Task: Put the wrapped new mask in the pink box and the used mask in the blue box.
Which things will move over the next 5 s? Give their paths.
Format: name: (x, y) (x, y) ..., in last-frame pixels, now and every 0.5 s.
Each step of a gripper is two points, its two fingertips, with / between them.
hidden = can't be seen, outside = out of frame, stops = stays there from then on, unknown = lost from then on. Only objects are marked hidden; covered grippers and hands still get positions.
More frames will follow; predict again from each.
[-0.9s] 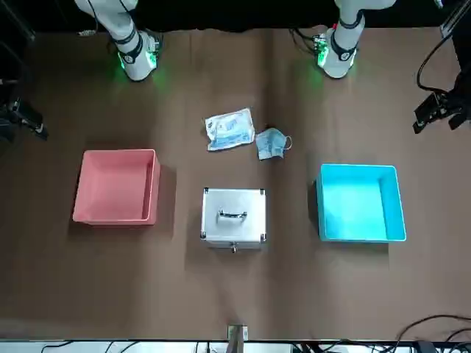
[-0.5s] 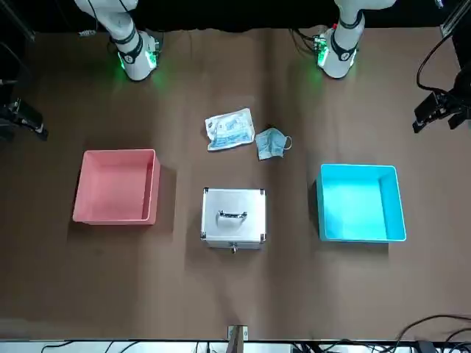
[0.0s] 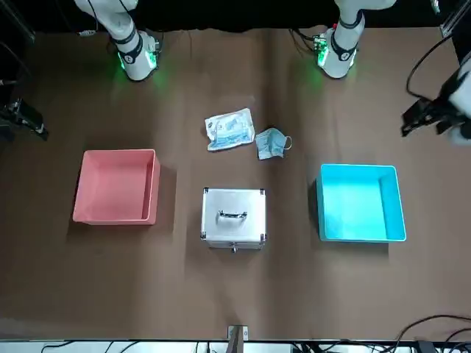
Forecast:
wrapped mask in plastic packet: (230, 129) (230, 129) (230, 129) (230, 129) (230, 129) (230, 129) (231, 129) (231, 130) (230, 131) (219, 126) (177, 147)
folded blue face mask: (272, 143) (272, 143) (272, 143) (272, 143) (272, 143) (272, 143) (272, 144) (277, 148) (282, 152) (309, 166) (352, 184)
left gripper: (46, 140)/(49, 134) (71, 145)/(73, 138) (146, 170)/(146, 155) (193, 154)/(193, 143) (218, 136)/(218, 125) (228, 129)/(226, 119) (229, 125)/(228, 120) (229, 126)/(228, 122) (228, 128)/(227, 123) (216, 126)/(215, 122) (168, 149)/(167, 144)
right gripper: (404, 137)/(402, 129) (339, 149)/(336, 140) (302, 159)/(298, 149) (276, 151)/(272, 142) (269, 150)/(266, 140) (267, 149)/(264, 140) (267, 147)/(266, 142) (273, 149)/(271, 145) (279, 153)/(277, 148) (308, 168)/(306, 164) (351, 189)/(351, 184)

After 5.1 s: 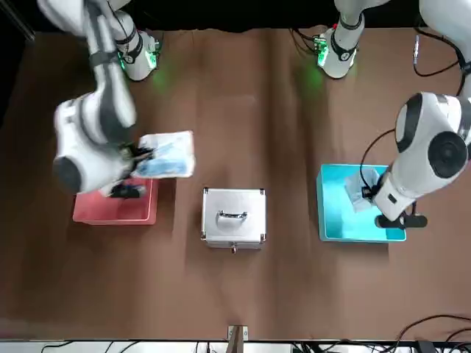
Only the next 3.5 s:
wrapped mask in plastic packet: (164, 155) (146, 168) (128, 180) (126, 186) stops
folded blue face mask: (364, 189) (358, 199) (352, 209) (348, 215) stops
left gripper: (153, 157)/(152, 152) (134, 170)/(134, 165) (115, 183)/(115, 178) (108, 193)/(109, 182) (71, 181)/(71, 174) (33, 157)/(35, 151) (40, 146)/(41, 139) (49, 135)/(50, 129)
right gripper: (364, 195)/(363, 190) (357, 206)/(356, 201) (350, 217)/(350, 212) (350, 225)/(350, 215) (369, 221)/(366, 210) (378, 183)/(375, 171) (382, 167)/(379, 157) (386, 154)/(383, 145)

